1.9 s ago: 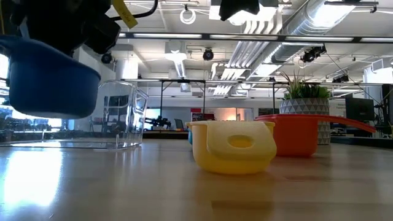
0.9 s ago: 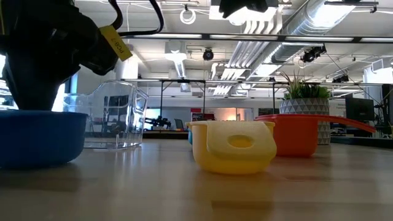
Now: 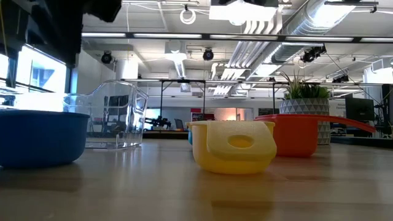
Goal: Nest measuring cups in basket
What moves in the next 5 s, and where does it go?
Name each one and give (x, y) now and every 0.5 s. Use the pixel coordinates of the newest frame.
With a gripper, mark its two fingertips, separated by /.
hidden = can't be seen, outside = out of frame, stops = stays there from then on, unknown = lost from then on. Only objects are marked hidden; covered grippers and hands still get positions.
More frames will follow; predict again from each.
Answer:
dark blue measuring cup: (36, 139) (36, 139) (36, 139) (36, 139) (36, 139) (37, 135) (48, 107) (91, 62) (155, 47) (219, 33) (271, 29)
robot's left gripper: (75, 64)/(79, 56) (99, 10)/outside (85, 4)/outside (77, 7)/outside (77, 7)/outside (80, 8)/outside (80, 8)/outside (81, 9)/outside (81, 9)/outside (83, 10)/(81, 1) (90, 13)/(91, 5)
robot's right gripper: outside/(220, 3) outside (153, 3)/(168, 20) (101, 45)/(120, 63) (75, 97)/(99, 114) (76, 126)/(100, 139) (86, 133)/(87, 134) (125, 74)/(125, 74) (165, 23)/(165, 23) (217, 24)/(217, 24) (259, 36)/(259, 36)

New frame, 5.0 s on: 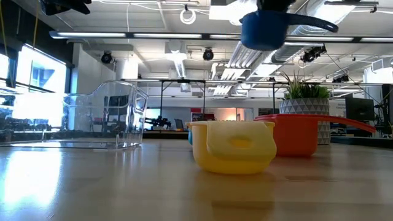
dark blue measuring cup: (271, 29) (297, 65) (294, 89) (292, 93) (295, 110) (294, 122) (294, 130) stops
robot's left gripper: (90, 13)/(91, 5) (91, 14)/(93, 6) (93, 14)/(95, 7) (93, 14)/(95, 7) (93, 14)/(95, 7) (93, 14)/(95, 7) (94, 15)/(97, 7) (126, 22)/(130, 14) (161, 32)/(167, 21) (181, 65)/(188, 54) (196, 98)/(204, 87)
robot's right gripper: (259, 36)/(259, 36) (277, 72)/(277, 72) (276, 93)/(276, 93) (276, 96)/(276, 96) (278, 109)/(278, 109) (279, 109)/(278, 110) (275, 93)/(275, 95) (242, 39)/(245, 44) (240, 22)/(243, 27) (242, 17)/(247, 22) (246, 23)/(251, 27)

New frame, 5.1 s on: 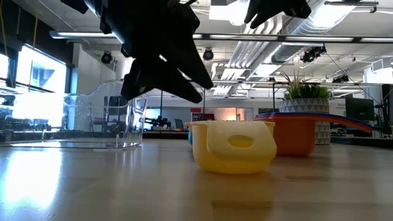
yellow measuring cup: (233, 147) (233, 147) (229, 146) (223, 131) (223, 95) (227, 78) (232, 84) (234, 84) (237, 76) (239, 70) (240, 70)
robot's left gripper: (200, 102)/(208, 91) (203, 124)/(212, 115) (198, 142)/(208, 134) (202, 141)/(204, 139) (211, 121)/(211, 121) (215, 99)/(216, 99) (218, 97)/(219, 97) (223, 89)/(223, 89) (223, 75)/(223, 75) (228, 71)/(228, 71) (229, 70)/(229, 70)
robot's right gripper: (246, 24)/(251, 28) (247, 26)/(252, 30) (248, 26)/(252, 31) (248, 26)/(253, 31) (253, 23)/(258, 28) (264, 32)/(269, 36) (263, 38)/(268, 42) (252, 42)/(260, 49) (245, 58)/(254, 63) (244, 64)/(251, 68) (247, 66)/(248, 66)

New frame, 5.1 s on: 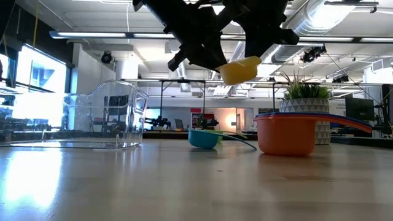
yellow measuring cup: (240, 71) (246, 68) (251, 66) (258, 65) (270, 60) (287, 42) (300, 49) (304, 68) (301, 85) (297, 102) (297, 114)
robot's left gripper: (228, 70)/(229, 70) (228, 72)/(234, 68) (230, 72)/(238, 65) (230, 66)/(238, 60) (229, 61)/(236, 53) (223, 26)/(229, 16) (213, 0)/outside stops
robot's right gripper: (247, 66)/(248, 66) (250, 67)/(250, 67) (253, 67)/(253, 67) (257, 65)/(257, 65) (269, 60)/(269, 60) (282, 38)/(282, 38) (294, 53)/(294, 53) (287, 76)/(287, 76) (281, 98)/(281, 98) stops

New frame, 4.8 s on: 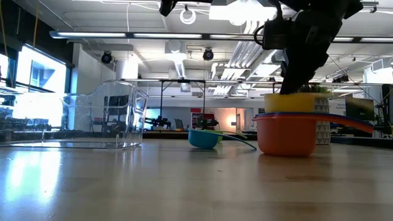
yellow measuring cup: (297, 108) (296, 122) stops
robot's left gripper: (213, 0)/outside (211, 3)/outside (209, 6)/outside (188, 11)/(193, 1) (178, 15)/(182, 7) (174, 19)/(178, 11) (171, 22)/(174, 15) (180, 10)/(181, 1) (193, 19)/(194, 10) (210, 40)/(213, 30) outside
robot's right gripper: (282, 99)/(281, 100) (290, 93)/(291, 98) (315, 67)/(317, 76) (313, 54)/(317, 67) (321, 111)/(326, 114) (322, 117)/(328, 119) (306, 98)/(313, 100) (313, 65)/(318, 65) (311, 39)/(314, 41) (312, 29)/(315, 31) (308, 54)/(312, 56)

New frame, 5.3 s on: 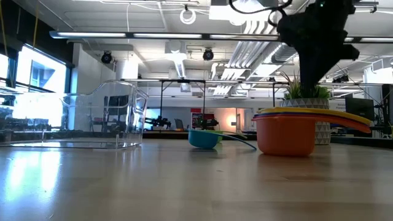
dark blue measuring cup: (294, 130) (294, 130) (282, 129) (269, 129) (256, 128) (251, 128) (251, 128) (250, 128) (248, 128) stops
yellow measuring cup: (295, 122) (295, 122) (284, 121) (271, 120) (258, 119) (253, 119) (253, 119) (252, 120) (250, 121) stops
red-orange measuring cup: (292, 134) (292, 134) (281, 134) (268, 134) (255, 134) (249, 134) (249, 134) (249, 134) (247, 134) stops
robot's left gripper: outside outside outside outside (193, 15)/(192, 2) (243, 34)/(247, 19) (277, 75)/(284, 67) (283, 106)/(292, 102) (282, 109)/(290, 105) (278, 95)/(286, 88) (221, 65)/(223, 60)
robot's right gripper: (303, 87)/(308, 89) (303, 121)/(308, 123) (292, 133)/(298, 136) (264, 128)/(271, 131) (289, 117)/(294, 119) (296, 119)/(299, 120) (303, 135)/(307, 138) (300, 135)/(304, 138) (296, 129)/(302, 134) (294, 129)/(300, 133) (291, 122)/(297, 125)

